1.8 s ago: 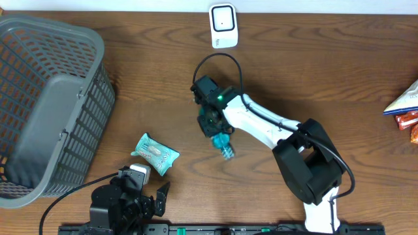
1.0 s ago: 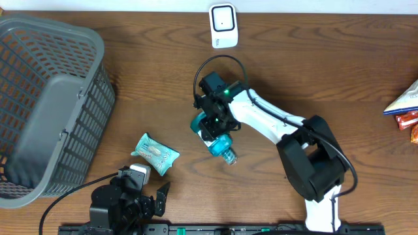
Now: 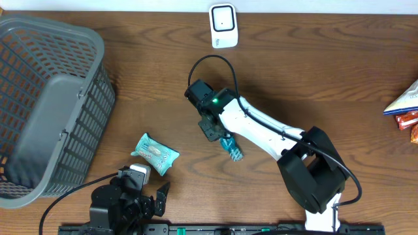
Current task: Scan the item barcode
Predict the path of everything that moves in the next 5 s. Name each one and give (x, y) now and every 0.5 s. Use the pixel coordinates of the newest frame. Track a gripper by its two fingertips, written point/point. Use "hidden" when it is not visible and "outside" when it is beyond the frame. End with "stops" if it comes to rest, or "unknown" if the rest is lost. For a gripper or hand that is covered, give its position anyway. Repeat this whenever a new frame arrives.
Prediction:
blue mouthwash bottle: (220, 135) (212, 133) (207, 127) (207, 107) (216, 83) (227, 58) (233, 29) (228, 22) (234, 22) (252, 37) (270, 52)
robot's right gripper: (218, 129)/(221, 127) (207, 128)/(210, 126) (209, 122)/(211, 121) (211, 107)/(211, 106) (215, 77)/(217, 75) (234, 51)/(238, 48) (228, 26)/(229, 22) (223, 23)/(224, 19) (231, 22)/(232, 18) (320, 4)/(320, 4) (261, 49)/(290, 54)

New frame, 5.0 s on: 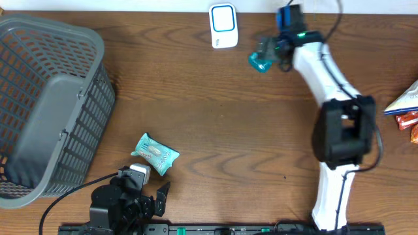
blue mouthwash bottle: (270, 52) (265, 47) (266, 49) (266, 49) (269, 50) (268, 48) (299, 68) (325, 90) (357, 104) (387, 113) (388, 115)
white snack bag with blue edge: (406, 101) (406, 101) (406, 101) (406, 101) (406, 101) (406, 101) (406, 101) (406, 101) (409, 106) (411, 111) hidden
red snack wrapper: (408, 120) (408, 120) (408, 120) (408, 120) (408, 120) (408, 120) (408, 120) (408, 120) (410, 125) (412, 131) hidden
robot's right gripper: (261, 49)/(290, 54) (250, 46)/(273, 63) (261, 41)/(281, 59) (267, 39)/(270, 41) (269, 44)/(276, 48) (265, 37)/(266, 38) (306, 67)/(308, 67) (327, 87)/(336, 90) (360, 105)/(363, 106) (380, 100)/(406, 113) (272, 58)/(293, 74)

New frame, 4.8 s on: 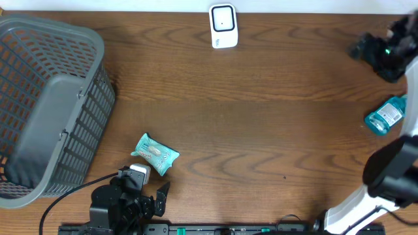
teal wipes packet: (155, 153) (155, 153) (155, 153) (153, 153) (155, 155) (195, 148) (195, 147) (195, 147) (196, 145) (212, 136) (221, 131)
robot's right gripper: (341, 47)/(366, 64) (186, 111)/(211, 126) (155, 154)/(176, 167) (157, 152)/(168, 159) (174, 158)/(174, 158) (221, 142)/(221, 142) (204, 151)/(227, 133) (189, 169)/(205, 142) (201, 151)/(202, 148) (221, 139)/(221, 139) (206, 139)/(226, 117)

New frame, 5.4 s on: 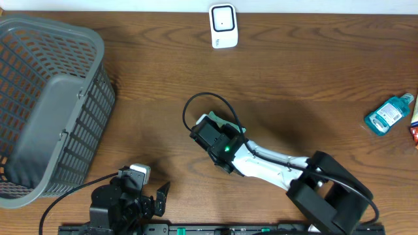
teal wipes packet: (222, 130) (219, 133) (217, 137) (226, 143) (226, 129) (217, 83) (213, 28) (222, 10) (283, 37) (344, 63) (372, 76)
robot's right gripper: (220, 138)/(227, 131) (225, 140)/(225, 140) (217, 141)/(217, 141) (225, 146)/(225, 146) (230, 140)/(230, 140) (217, 91)/(217, 91) (215, 36)/(215, 36) (216, 13)/(216, 13) (298, 29)/(298, 29) (374, 63)/(396, 71) (387, 17)/outside

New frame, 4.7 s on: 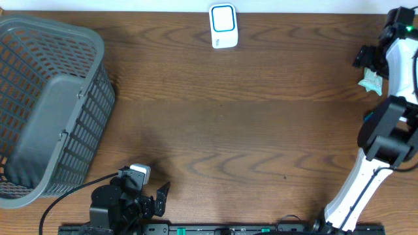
robot's left gripper: (137, 175)/(168, 185) (137, 175)/(168, 185) (137, 175)/(168, 185) (137, 175)/(168, 185) (137, 175)/(168, 185) (137, 175)/(168, 185) (137, 175)/(168, 185) (137, 175)/(168, 185) (132, 153)/(165, 163) (132, 131)/(165, 141) (118, 133)/(153, 135)
robot's right gripper: (366, 61)/(397, 74) (388, 43)/outside (376, 128)/outside (331, 155)/(373, 161) (313, 138)/(351, 138) (306, 132)/(340, 132) stops

